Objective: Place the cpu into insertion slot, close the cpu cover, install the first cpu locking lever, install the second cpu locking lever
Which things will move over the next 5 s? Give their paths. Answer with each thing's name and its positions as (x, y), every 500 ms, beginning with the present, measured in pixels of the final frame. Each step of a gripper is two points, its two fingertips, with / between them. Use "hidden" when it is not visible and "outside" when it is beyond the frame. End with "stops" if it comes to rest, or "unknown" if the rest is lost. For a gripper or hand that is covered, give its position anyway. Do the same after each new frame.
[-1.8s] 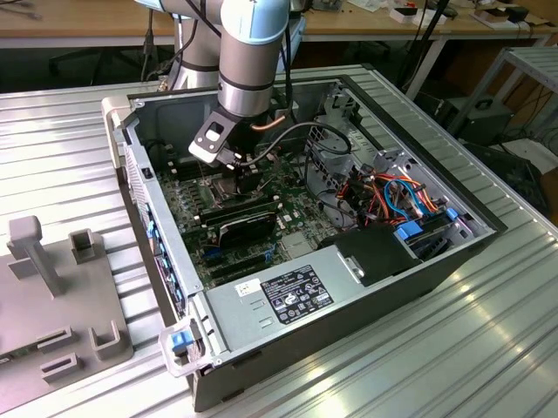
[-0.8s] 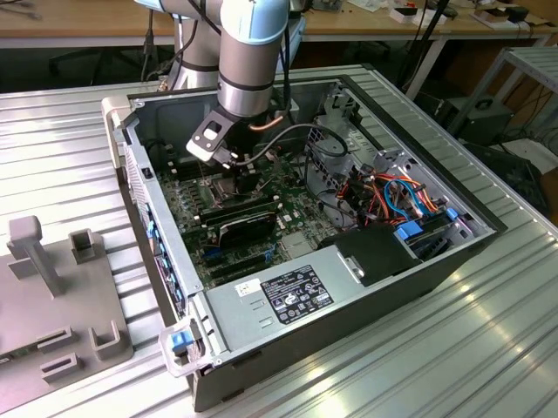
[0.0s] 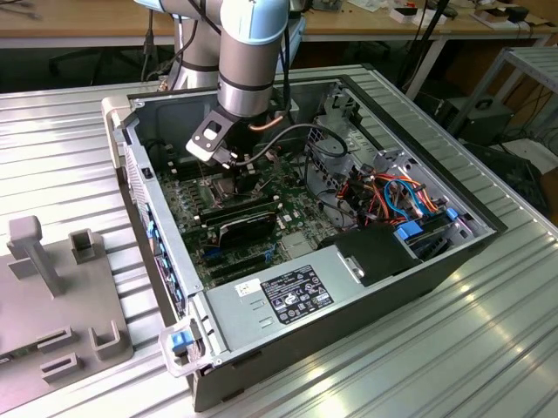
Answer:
gripper: (238, 194)/(230, 177) (238, 194)/(230, 177) (238, 194)/(230, 177) (239, 195)/(230, 175) (239, 195)/(230, 174) (240, 190)/(230, 170) (240, 188)/(231, 168) (238, 184)/(233, 174) (236, 180)/(235, 178) stops

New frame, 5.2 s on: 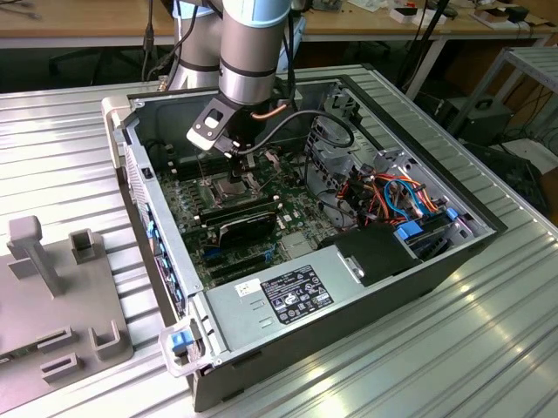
gripper: (235, 179)/(235, 179) (236, 179)/(235, 178) (236, 176)/(236, 176) (236, 174)/(236, 173) (236, 172)/(236, 172) (236, 172)/(236, 172) (236, 172)/(236, 172) (237, 169)/(237, 169) (239, 168)/(239, 168) (245, 167)/(245, 167) (247, 164)/(246, 164)

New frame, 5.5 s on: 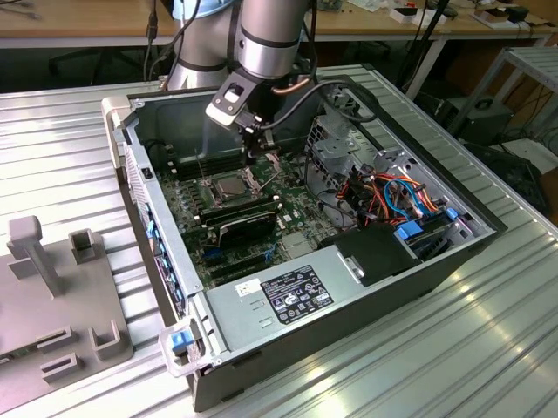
gripper: (250, 162)/(250, 162) (254, 161)/(254, 161) (254, 161)/(254, 161) (257, 161)/(256, 160) (260, 160)/(259, 160) (264, 159)/(263, 159) (268, 158)/(268, 157) (272, 157)/(271, 156) (276, 155)/(276, 154) (283, 153)/(283, 152) (288, 153)/(288, 153)

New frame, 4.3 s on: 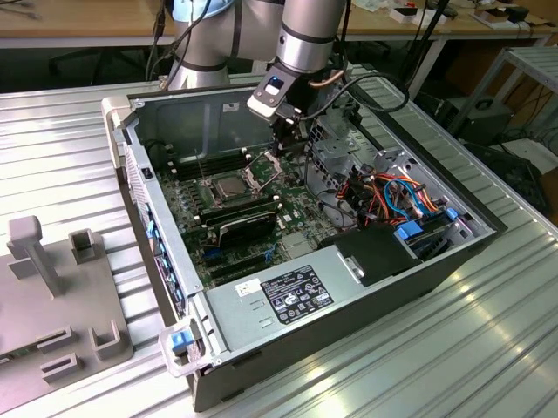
metal CPU socket cover: (262, 172) (262, 172) (262, 171) (261, 170) (259, 169) (257, 168) (256, 168) stops
gripper: (279, 154)/(279, 153) (289, 151)/(289, 151) (284, 155)/(284, 155) (279, 157)/(279, 156) (275, 157)/(275, 157) (272, 158)/(272, 158) (269, 159)/(269, 158) (268, 159)/(268, 159) (268, 159)/(268, 159) (267, 159)/(267, 159) (264, 160)/(263, 160)

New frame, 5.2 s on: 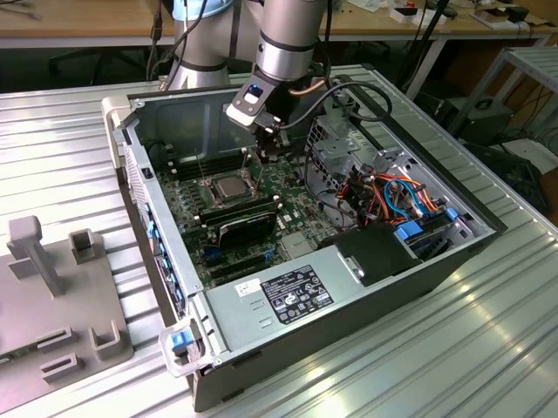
metal CPU socket cover: (251, 167) (243, 174) (232, 185) stops
gripper: (262, 161)/(262, 160) (258, 162)/(258, 161) (254, 163)/(254, 162) (254, 163)/(254, 162) (253, 163)/(253, 163) (247, 164)/(246, 164) stops

